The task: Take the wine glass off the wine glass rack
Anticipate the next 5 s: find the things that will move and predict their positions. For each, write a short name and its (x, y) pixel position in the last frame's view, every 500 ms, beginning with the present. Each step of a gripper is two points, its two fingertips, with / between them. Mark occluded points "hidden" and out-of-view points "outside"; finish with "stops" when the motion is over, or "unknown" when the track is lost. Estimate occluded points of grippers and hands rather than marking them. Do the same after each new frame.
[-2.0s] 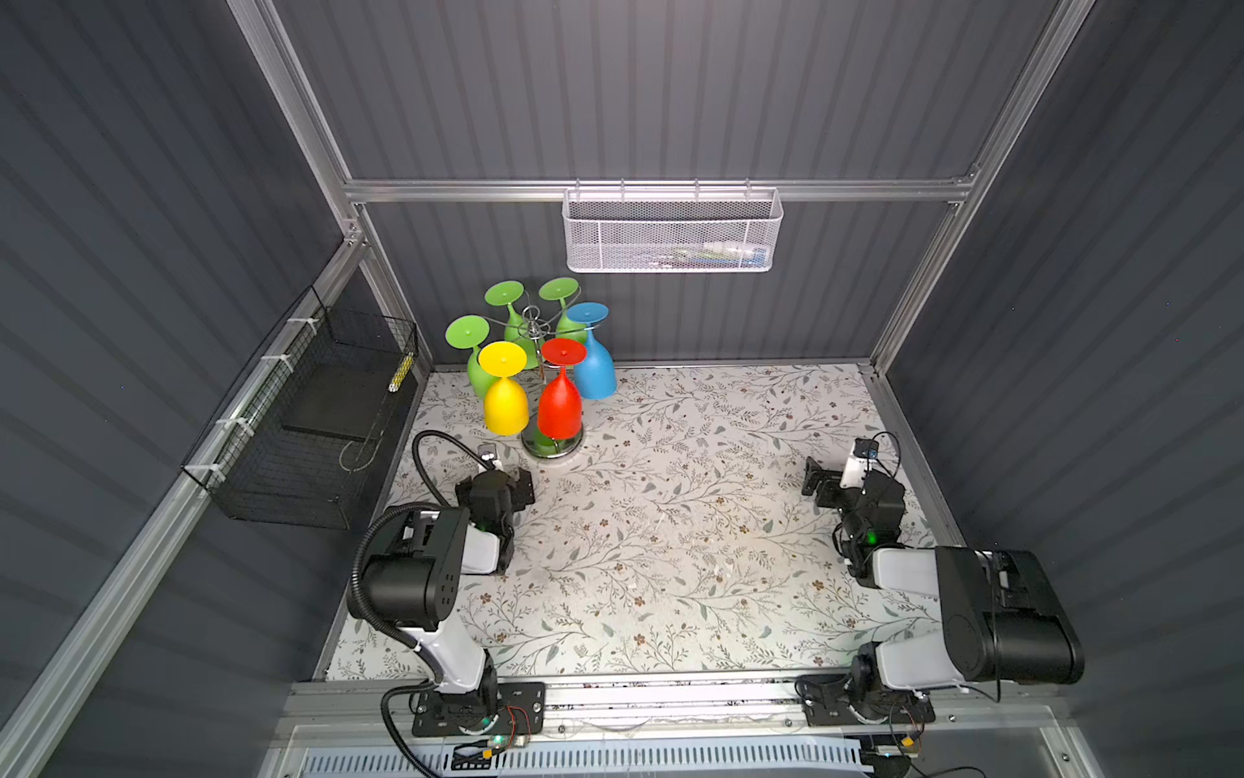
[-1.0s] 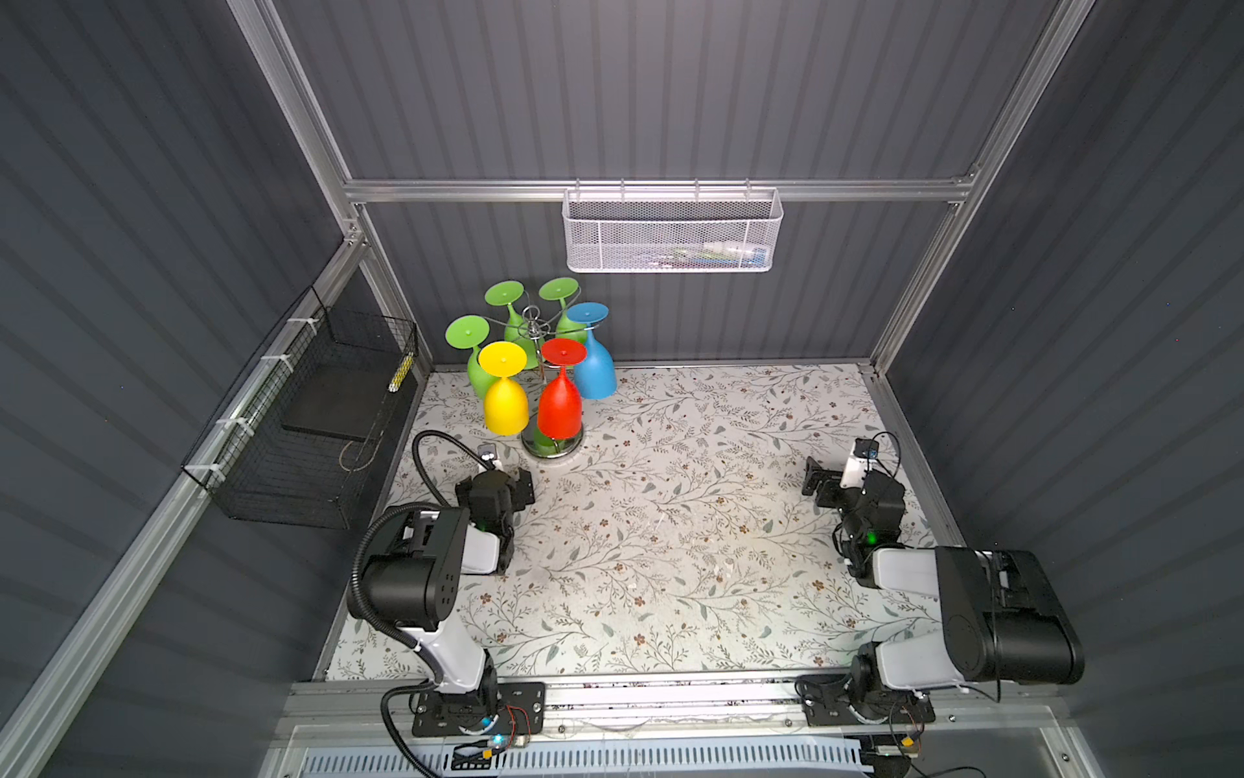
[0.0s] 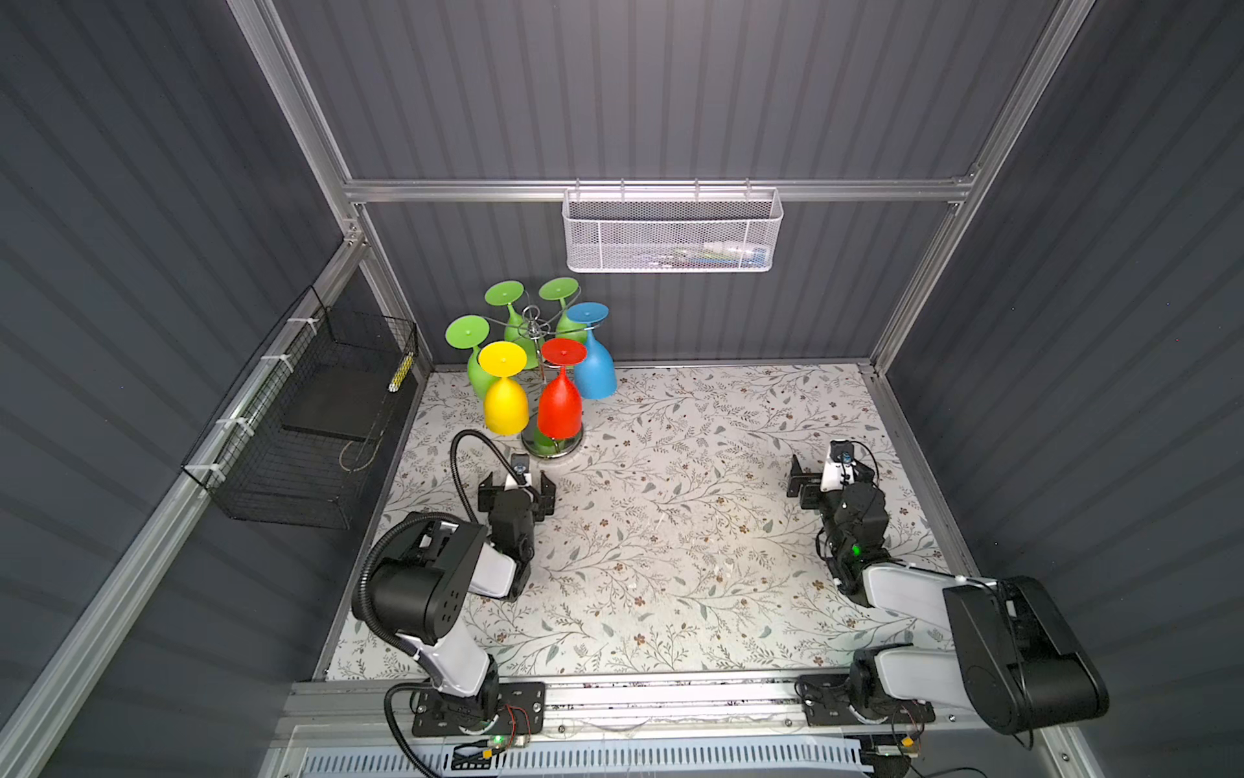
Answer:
robot's left gripper: (498, 472)/(544, 472) (542, 466)/(585, 481) (583, 412)/(633, 435) (603, 380)/(657, 411) (520, 358)/(582, 377) (494, 374)/(557, 391) (485, 376)/(549, 397) stops
robot's right gripper: (794, 455)/(844, 452) (808, 447)/(860, 449) (814, 448)/(867, 454) (795, 422)/(847, 425) (713, 369)/(757, 366) (630, 351)/(657, 355) (601, 356)/(611, 371) (592, 353)/(598, 369) (588, 349)/(592, 364) (582, 347)/(585, 359) (578, 351)/(581, 361)

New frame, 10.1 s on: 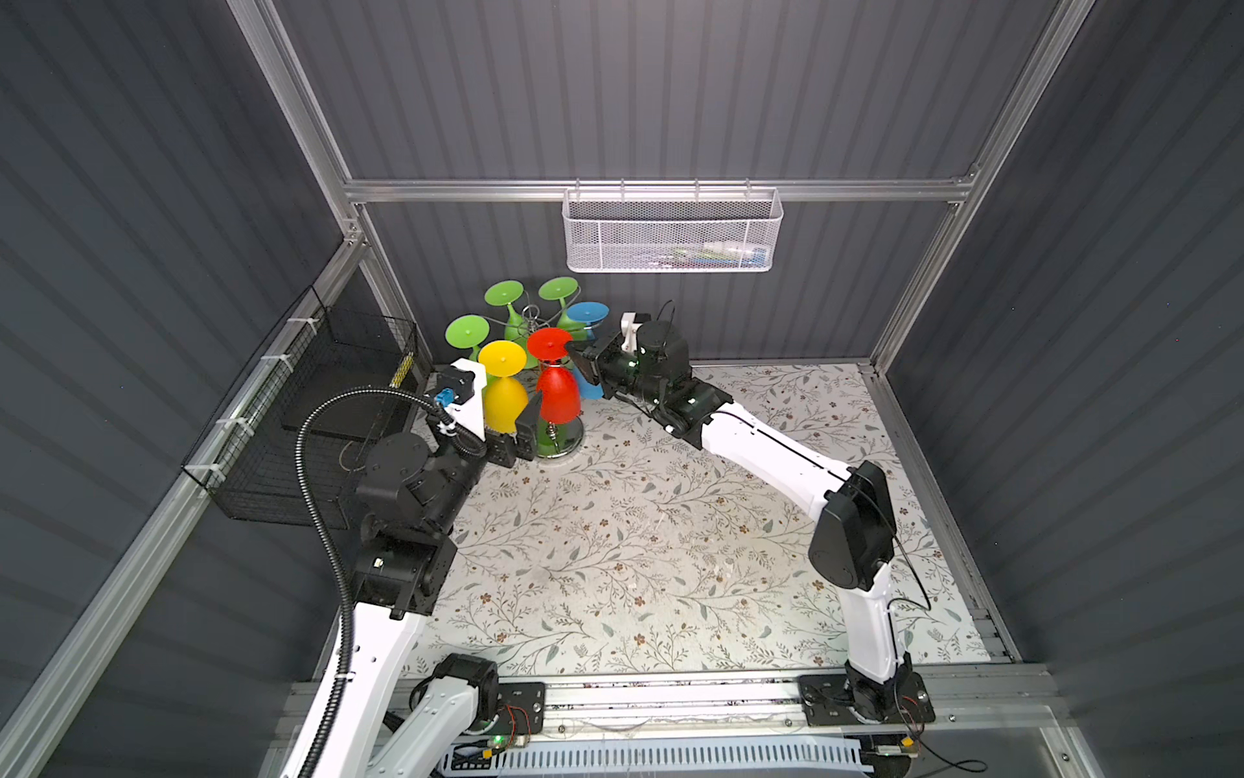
red wine glass: (556, 379) (568, 370) (578, 375) (596, 393) (631, 418) (675, 438) (707, 451) (720, 451) (725, 443) (717, 438) (708, 443)
robot's left gripper: (475, 377)/(538, 396) (477, 377)/(539, 396) (480, 377)/(541, 396) (486, 376)/(546, 395) (493, 376)/(551, 395) (534, 374)/(584, 390) (577, 398)/(617, 397) (636, 456)/(662, 441) (642, 480)/(664, 460) stops
robot's right gripper: (570, 344)/(570, 344) (586, 340)/(586, 340) (596, 345)/(596, 345) (613, 364)/(613, 364) (642, 398)/(642, 398) (679, 450)/(680, 450) (697, 477)/(697, 476) (706, 488)/(706, 488) (702, 487)/(702, 486) (694, 487)/(694, 487) (684, 497)/(684, 497)

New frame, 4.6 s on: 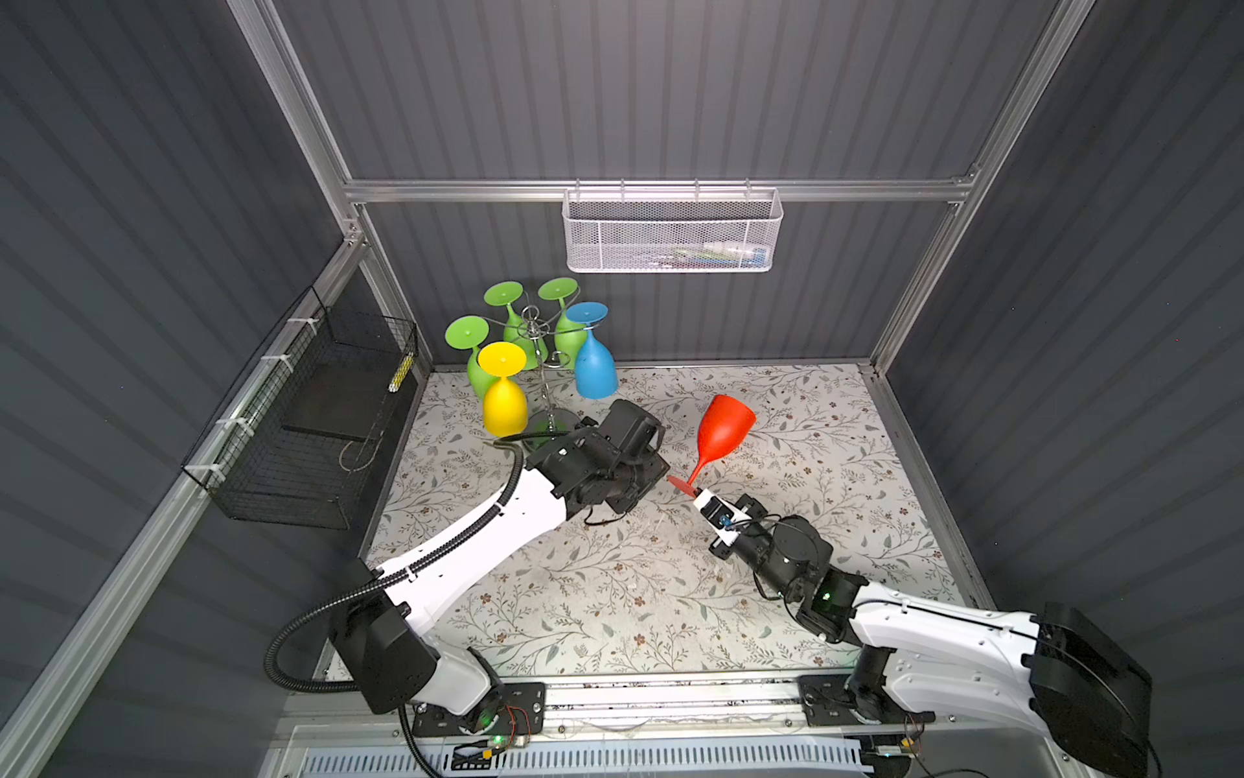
red wine glass: (717, 438) (707, 444) (703, 445) (706, 445) (711, 447) (701, 467) (682, 479) (681, 486) (688, 486) (696, 484) (700, 484)
robot's left gripper: (645, 484)/(664, 463) (650, 486)/(667, 466) (656, 495)/(671, 477) (663, 496)/(673, 482) (670, 485)/(671, 484) (660, 499)/(660, 498) (638, 511)/(638, 510) (633, 510)/(633, 510) (648, 504)/(648, 503) stops
robot's right gripper: (694, 488)/(694, 488) (683, 498)/(683, 498) (681, 495)/(681, 495) (680, 495)/(680, 495) (677, 498)/(677, 497) (681, 500)/(695, 485) (696, 503)/(719, 482) (716, 456)/(739, 443) (705, 470)/(722, 465) stops

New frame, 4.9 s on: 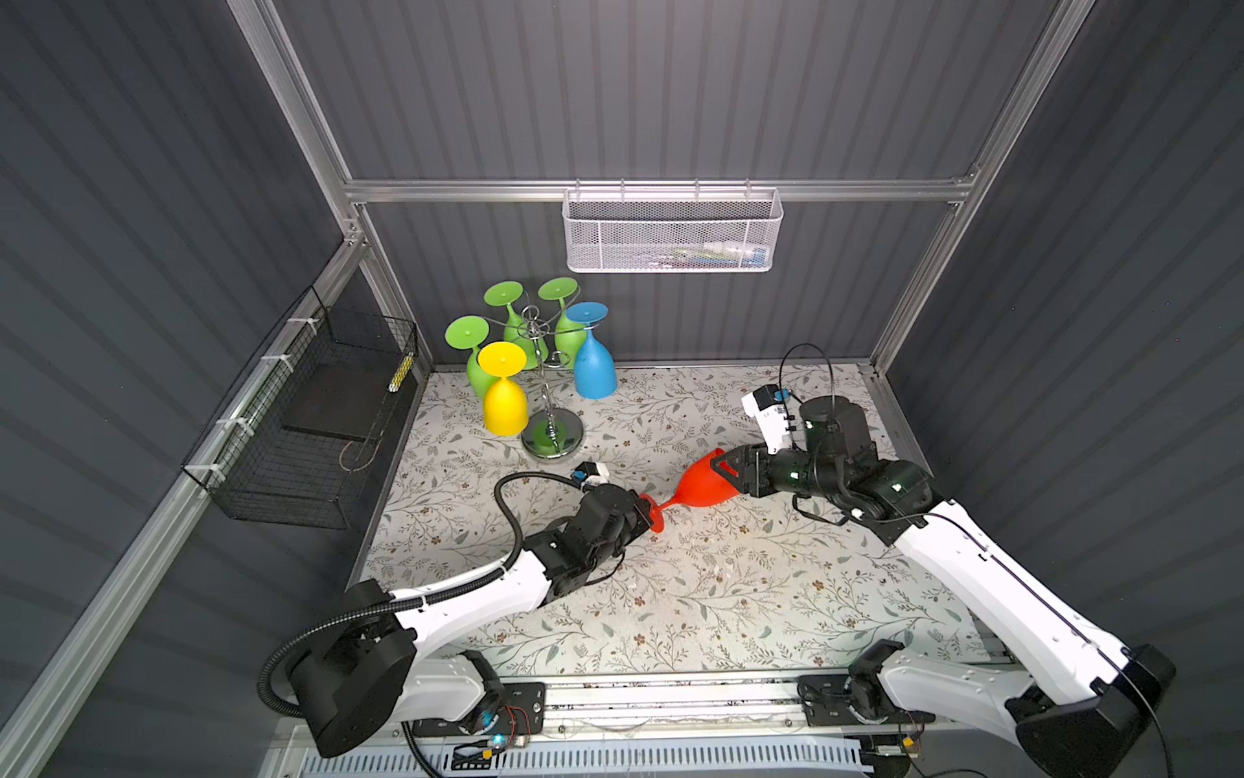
red wine glass: (700, 484) (698, 483) (699, 481) (720, 463) (758, 432) (790, 405) (795, 375) (788, 375) stops
robot's left gripper: (650, 500)/(650, 500) (650, 496)/(650, 496) (649, 497)/(651, 496) (640, 501)/(668, 483) (644, 514)/(682, 501) (656, 521)/(696, 519) (660, 529)/(699, 531) (658, 527)/(698, 529) (647, 518)/(689, 520) (618, 507)/(664, 510) (572, 436)/(629, 434)
robot's right gripper: (709, 461)/(722, 458) (702, 467)/(712, 465) (703, 468)/(706, 467) (709, 464)/(709, 464) (753, 410)/(753, 410) (780, 377)/(780, 377) (783, 358)/(783, 358) (778, 364)/(779, 364) (769, 355)/(790, 353) (768, 341)/(797, 339) (712, 393)/(740, 384)

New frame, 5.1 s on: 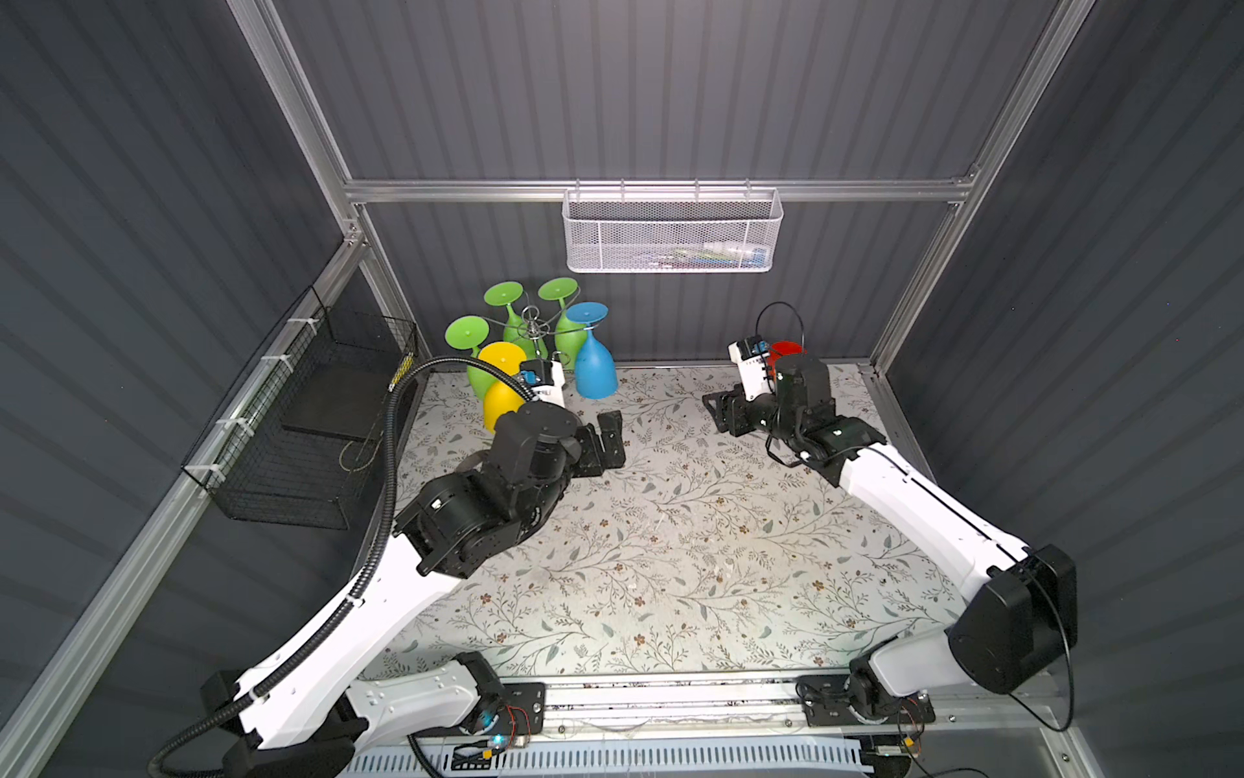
robot's left gripper: (556, 423)/(615, 415) (504, 386)/(540, 359) (514, 391)/(530, 365) (510, 395)/(520, 370) (516, 382)/(523, 358) (514, 373)/(518, 355) (514, 366)/(516, 356) (513, 363)/(514, 358) (512, 360)/(512, 359) (509, 374)/(514, 356) (511, 377)/(518, 355)
robot's right gripper: (703, 397)/(731, 386) (666, 427)/(689, 406) (650, 439)/(669, 413) (646, 445)/(664, 418) stops

